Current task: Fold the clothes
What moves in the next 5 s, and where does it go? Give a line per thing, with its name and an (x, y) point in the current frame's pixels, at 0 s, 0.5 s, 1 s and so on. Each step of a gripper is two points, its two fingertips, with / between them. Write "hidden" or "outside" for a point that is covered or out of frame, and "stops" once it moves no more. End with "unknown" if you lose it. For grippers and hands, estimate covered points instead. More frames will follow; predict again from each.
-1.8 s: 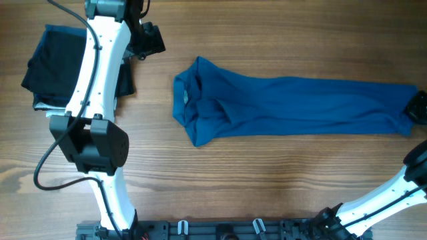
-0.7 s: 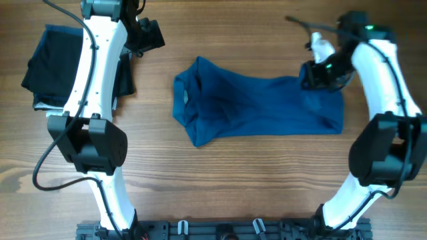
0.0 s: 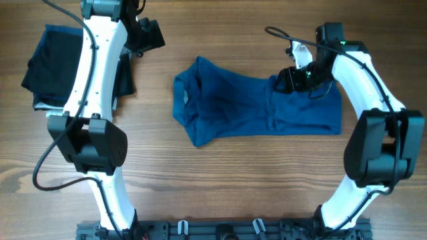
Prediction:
blue t-shirt: (252, 104) (252, 104) (252, 104) (252, 104) (252, 104) (252, 104) (252, 104) (273, 102) (303, 98) (293, 97) (268, 103)
robot's left gripper: (125, 55)/(156, 45) (133, 52)/(148, 47) (132, 52)/(148, 47) (133, 51)/(147, 47) (131, 52)/(148, 47) (128, 53)/(151, 46) stops
robot's right gripper: (275, 88)/(289, 87) (268, 85)/(270, 84) (286, 76)/(286, 76) (283, 116)/(283, 116) (290, 92)/(300, 93) (336, 96)/(352, 102) (326, 106)/(340, 112) (339, 100)/(340, 101) (392, 91)/(392, 92) (312, 63)/(313, 63) (239, 95)/(251, 92)

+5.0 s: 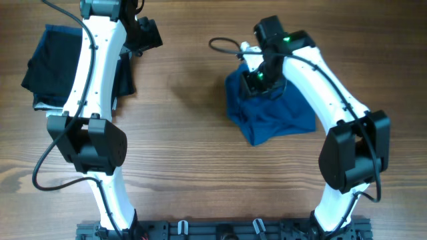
blue t-shirt: (268, 103) (268, 103) (268, 103) (268, 103) (265, 99) (258, 91) (252, 85) stops
robot's left gripper: (126, 54)/(154, 45) (193, 43)/(193, 43) (226, 61)/(239, 65) (233, 63)/(243, 68) (229, 61)/(240, 66) (229, 60)/(239, 65) (230, 45)/(244, 53) (239, 46)/(253, 55) (242, 57)/(246, 60) (219, 52)/(221, 53) (236, 45)/(252, 52)
robot's right gripper: (239, 95)/(251, 92) (279, 79)/(285, 79) (257, 111)/(266, 115) (282, 113)/(282, 113) (296, 125)/(296, 125) (288, 82)/(291, 83) (278, 81)/(289, 84) (266, 104)/(269, 106) (267, 106)/(269, 108) (272, 112)/(272, 112) (274, 113)/(275, 113)

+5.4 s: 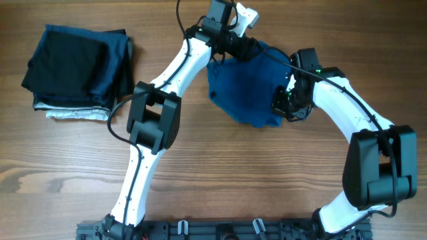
blue t-shirt: (252, 85) (252, 85) (252, 85) (252, 85) (252, 85) (252, 85) (254, 86) (255, 87) (258, 90) (265, 97) (272, 103)
robot's left gripper: (248, 41)/(262, 50) (248, 44)/(258, 50) (247, 49)/(253, 52) (229, 45)/(233, 46) (217, 40)/(221, 40) (234, 61)/(238, 61) (227, 74)/(227, 74) (216, 63)/(217, 64) (233, 107)/(233, 107) (230, 91)/(230, 91) (234, 67)/(245, 66)
robot's right gripper: (274, 113)/(275, 113) (274, 113)/(275, 113) (274, 111)/(275, 111) (275, 111)/(275, 111) (280, 89)/(296, 95) (281, 79)/(281, 79) (277, 84)/(278, 84) (283, 69)/(283, 70) (292, 78)/(293, 78) (295, 87)/(295, 87) (297, 117)/(297, 117)

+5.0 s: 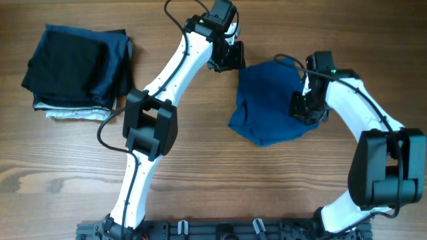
blue t-shirt: (272, 103) (272, 103) (272, 103) (272, 103) (272, 103) (272, 103) (265, 101) (257, 98) stops
robot's left gripper: (234, 67)/(245, 66) (239, 79)/(244, 78) (241, 78)/(248, 77) (239, 83)/(239, 83) (221, 76)/(225, 75) (260, 97)/(260, 97) (236, 116)/(236, 116) (201, 69)/(215, 69) (204, 90)/(229, 96) (216, 98)/(243, 111) (202, 105)/(231, 114)
robot's right gripper: (297, 117)/(297, 117) (296, 120)/(296, 120) (296, 119)/(296, 120) (296, 119)/(296, 120) (297, 101)/(310, 104) (305, 112)/(305, 112) (295, 125)/(295, 125) (257, 111)/(259, 112) (318, 96)/(332, 109) stops

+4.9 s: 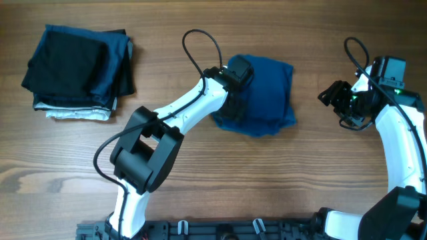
blue t-shirt: (254, 96) (255, 96) (256, 96) (233, 79) (189, 48) (112, 42) (69, 55) (69, 57) stops
robot's left gripper: (205, 105)/(234, 114) (203, 112)/(232, 117) (224, 114)/(225, 114) (203, 77)/(204, 77) (166, 46)/(167, 47) (81, 21)/(83, 21) (34, 73)/(40, 69) outside/(9, 57) (44, 70)/(47, 66) (49, 63)/(52, 59) (106, 67)/(106, 67)
robot's right gripper: (320, 97)/(335, 110) (320, 98)/(334, 110) (316, 94)/(339, 113) (318, 86)/(341, 105) stops

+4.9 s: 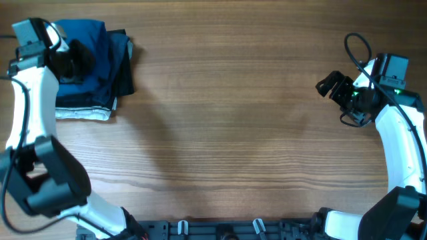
robot's left gripper: (94, 61)/(95, 60) (97, 42)/(105, 36) (106, 39)/(132, 25) (106, 39)/(132, 25) (103, 38)/(130, 24) (56, 60)/(89, 41) stops
robot's right gripper: (318, 86)/(341, 105) (318, 86)/(341, 105) (318, 86)/(341, 105) (318, 86)/(341, 105) (318, 86)/(341, 105) (318, 86)/(341, 105) (322, 83)/(346, 102) (368, 111)/(408, 121) (322, 115)/(354, 118) (315, 119)/(348, 124) (315, 119)/(348, 124)

